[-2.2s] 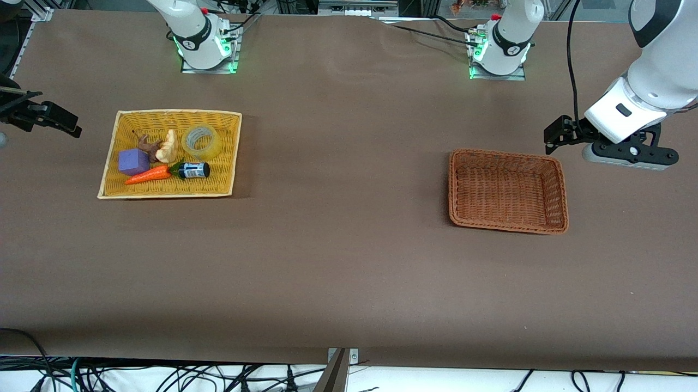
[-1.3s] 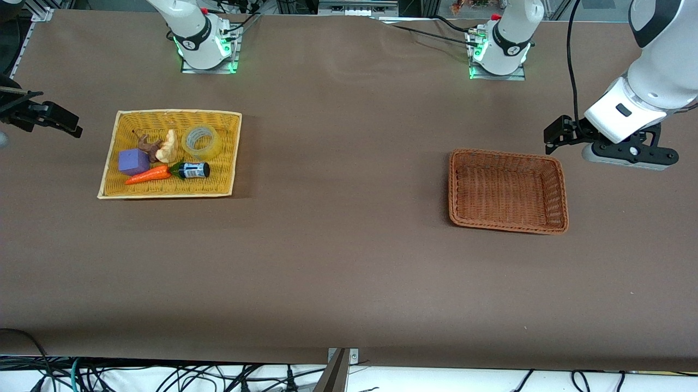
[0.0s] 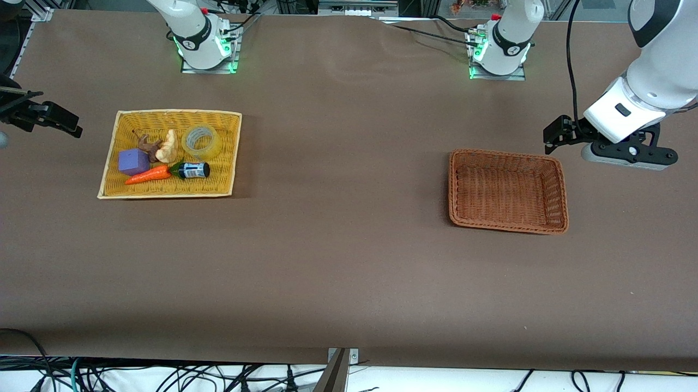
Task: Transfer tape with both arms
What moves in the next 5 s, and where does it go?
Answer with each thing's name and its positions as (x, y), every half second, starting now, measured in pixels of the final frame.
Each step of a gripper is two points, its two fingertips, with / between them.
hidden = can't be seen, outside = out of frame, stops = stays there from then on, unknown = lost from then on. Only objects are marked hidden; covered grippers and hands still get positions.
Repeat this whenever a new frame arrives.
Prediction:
yellow tape roll: (200, 139) (200, 139) (200, 139) (200, 139) (200, 139) (200, 139) (200, 139) (200, 139) (200, 139) (200, 139) (248, 150)
robot's right gripper: (34, 128)/(78, 133) (34, 128)/(78, 133) (51, 141)/(93, 146) (120, 166)/(152, 171) (177, 154)/(205, 159) (189, 149)/(215, 154) (199, 147)/(225, 151) (203, 145)/(228, 150) (215, 148)/(226, 150) (209, 149)/(215, 150) (248, 150)/(255, 151)

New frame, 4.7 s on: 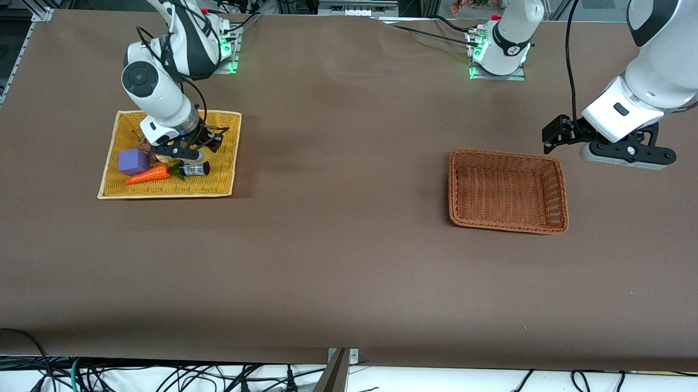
yellow tape roll: (200, 139) (271, 154) (331, 168) (334, 169) stops
robot's left gripper: (547, 149)/(590, 156) (547, 149)/(590, 156) (547, 149)/(590, 156) (539, 150)/(582, 157) (535, 156)/(576, 163) (532, 155)/(574, 162) (480, 147)/(520, 153) (397, 161)/(430, 164) (348, 159)/(378, 162) (342, 165)/(370, 168) (343, 170)/(356, 173)
robot's right gripper: (208, 149)/(214, 150) (278, 153)/(285, 155) (343, 170)/(349, 172) (341, 173)/(352, 178) (329, 174)/(353, 185) (269, 191)/(304, 194) (161, 205)/(200, 203) (72, 186)/(113, 188) (23, 145)/(68, 153) (12, 127)/(59, 131) (24, 135)/(69, 137)

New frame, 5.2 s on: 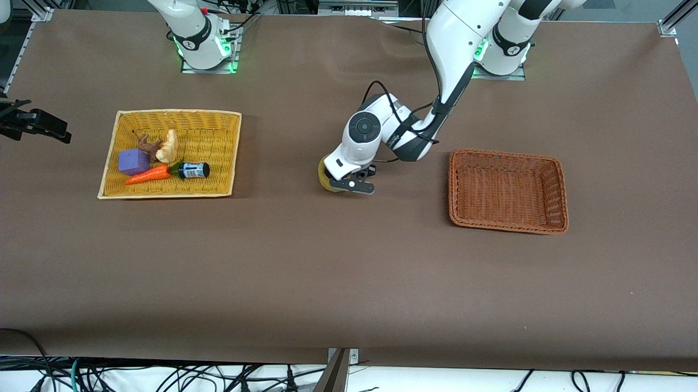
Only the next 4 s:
yellow tape roll: (336, 173) (388, 182) (442, 188) (498, 188) (506, 190) stops
robot's left gripper: (347, 174)/(353, 175) (383, 181)/(390, 181) (465, 192)/(473, 194) (514, 194)/(521, 196) (499, 187)/(522, 197) (511, 186)/(545, 202) (551, 166)/(596, 180) (543, 136)/(586, 144) (543, 134)/(586, 141)

